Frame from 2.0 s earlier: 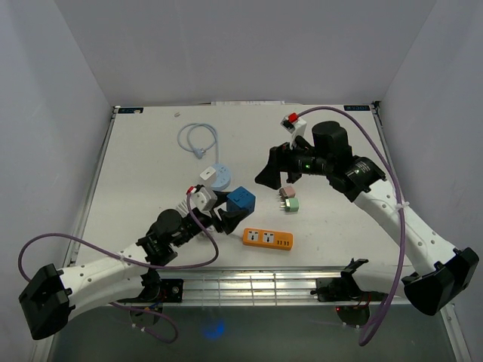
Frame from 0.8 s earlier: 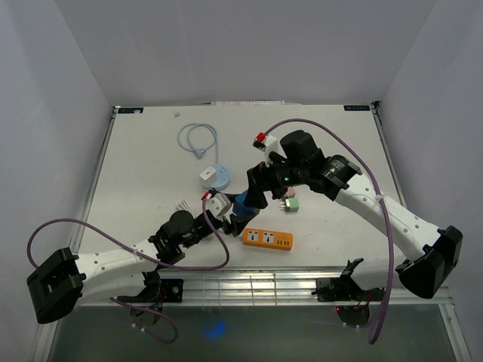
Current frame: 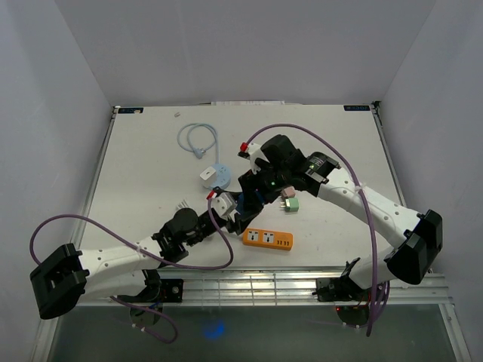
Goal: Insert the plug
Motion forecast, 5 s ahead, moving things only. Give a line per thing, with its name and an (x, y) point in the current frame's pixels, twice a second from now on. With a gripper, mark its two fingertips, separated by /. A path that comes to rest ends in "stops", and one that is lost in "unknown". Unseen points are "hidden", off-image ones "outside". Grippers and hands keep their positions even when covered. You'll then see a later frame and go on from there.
blue cube adapter: (249, 204) (252, 204) (259, 210) (258, 220) (255, 227) (256, 231) (256, 230) (255, 229) (255, 228) (254, 228) (251, 227)
robot's left gripper: (247, 194)/(259, 211) (242, 192)/(258, 215) (222, 204)/(243, 209) (211, 225)/(233, 214) (188, 217)/(206, 201) (192, 218)/(210, 203) (192, 217)/(211, 202) (192, 216)/(211, 201) (193, 216)/(212, 202) (196, 215)/(215, 202) (199, 217)/(218, 204)
robot's right gripper: (243, 209)/(255, 198) (247, 208)/(258, 195) (259, 217)/(267, 202) (255, 228)/(257, 210) (254, 235)/(254, 217) (254, 240)/(254, 223) (255, 239)/(255, 222) (254, 236)/(255, 219) (253, 237)/(254, 220) (252, 237)/(253, 220) (249, 236)/(250, 219)

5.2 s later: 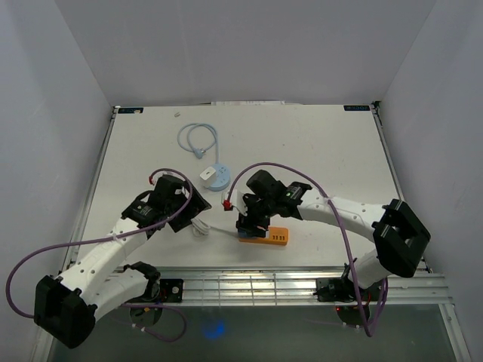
blue cube adapter: (249, 225) (230, 219) (225, 218) (226, 217) (224, 217) stops
orange power strip: (263, 235) (246, 227) (240, 226) (240, 225) stops
robot's left gripper: (190, 220)/(209, 205) (167, 208)/(182, 190) (174, 202)/(189, 186) (178, 199)/(192, 184) (178, 199)/(192, 185) (178, 199)/(192, 185) (180, 199)/(194, 186) (202, 197)/(205, 196) (219, 208)/(221, 207) (219, 210)/(220, 209) (220, 201)/(222, 200)
robot's right gripper: (247, 235)/(248, 218) (228, 227)/(229, 211) (223, 227)/(224, 210) (224, 226)/(225, 209) (222, 225)/(222, 209) stops

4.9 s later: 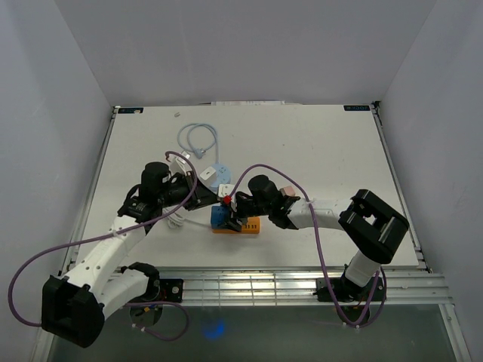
robot's left gripper: (220, 199)/(221, 199) (225, 216)/(226, 216) (221, 194)/(222, 194) (225, 211)/(225, 211) (218, 212)/(218, 212) (217, 213)/(218, 212) (216, 213)/(217, 212) (213, 203)/(215, 202) (203, 208)/(206, 207) (198, 213)/(200, 211) (198, 214)/(200, 212)
robot's right gripper: (219, 226)/(220, 209) (219, 227)/(221, 210) (220, 226)/(221, 209) (219, 226)/(220, 209) (218, 225)/(220, 208) (221, 230)/(225, 208) (225, 229)/(230, 208) (225, 216)/(226, 211) (216, 206)/(217, 203) (220, 215)/(221, 214) (223, 208)/(224, 205)

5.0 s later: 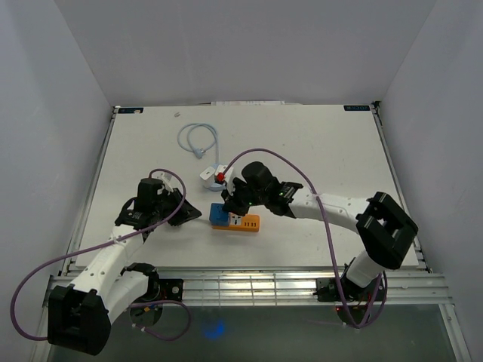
pink plug: hidden (287, 192) (287, 192) (287, 192) (287, 192) (286, 192) (284, 192) (280, 183) stops
robot's left gripper: (198, 214)/(200, 213) (193, 208)/(203, 203) (193, 206)/(204, 201) (193, 206)/(204, 201) (193, 203)/(204, 198) (193, 203)/(204, 197) (194, 203)/(204, 198) (195, 203)/(206, 198) (197, 194)/(209, 190) stops
robot's right gripper: (222, 208)/(223, 207) (267, 183)/(278, 178) (285, 173)/(305, 182) (289, 180)/(306, 196) (286, 180)/(300, 200) (288, 180)/(297, 193) (282, 184)/(291, 196) (287, 181)/(288, 183) (284, 170)/(297, 185) (275, 172)/(287, 188) (277, 177)/(284, 189)

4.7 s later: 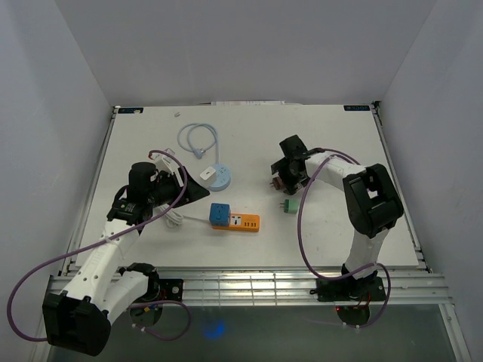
pink plug: (279, 183) (281, 183) (282, 182) (266, 170) (250, 161) (239, 162) (237, 172) (235, 178) (233, 180) stops
robot's left gripper: (196, 196)/(209, 191) (195, 196)/(208, 192) (198, 194)/(213, 191) (202, 186)/(217, 181) (201, 169)/(217, 162) (210, 163)/(224, 155) (220, 168)/(230, 159) (228, 178)/(238, 170) (223, 168)/(233, 166) (223, 172)/(234, 171) (224, 176)/(234, 176)
robot's right gripper: (275, 175)/(285, 191) (278, 179)/(283, 188) (279, 179)/(286, 188) (261, 163)/(272, 166) (243, 159)/(252, 153) (236, 171)/(242, 163) (233, 179)/(236, 169) (232, 186)/(234, 175) (230, 188)/(233, 177) stops

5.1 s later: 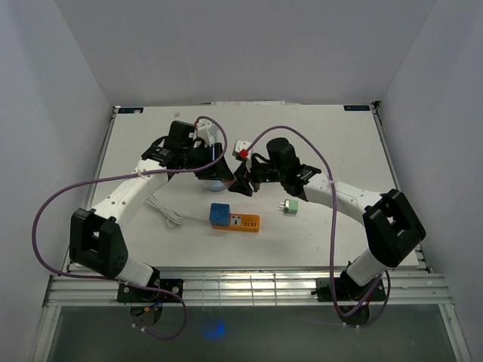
pink plug: (230, 183) (230, 184) (230, 185) (229, 185) (228, 184) (217, 168) (205, 152) (204, 151) (216, 169) (221, 178) (199, 168)
robot's left gripper: (224, 178)/(234, 177) (225, 181)/(235, 180) (227, 179)/(234, 179) (225, 182)/(234, 181) (227, 182)/(232, 181) (212, 167)/(217, 167) (201, 145)/(207, 145) (199, 143)/(205, 143) (210, 166)/(216, 167) (219, 176)/(225, 176) (192, 162)/(198, 161)
robot's right gripper: (228, 188)/(231, 177) (228, 189)/(231, 178) (227, 191)/(230, 179) (227, 190)/(230, 179) (227, 190)/(231, 179) (227, 192)/(234, 171) (232, 180)/(242, 164) (237, 175)/(247, 165) (238, 173)/(249, 164) (237, 175)/(248, 166) (235, 178)/(245, 169)

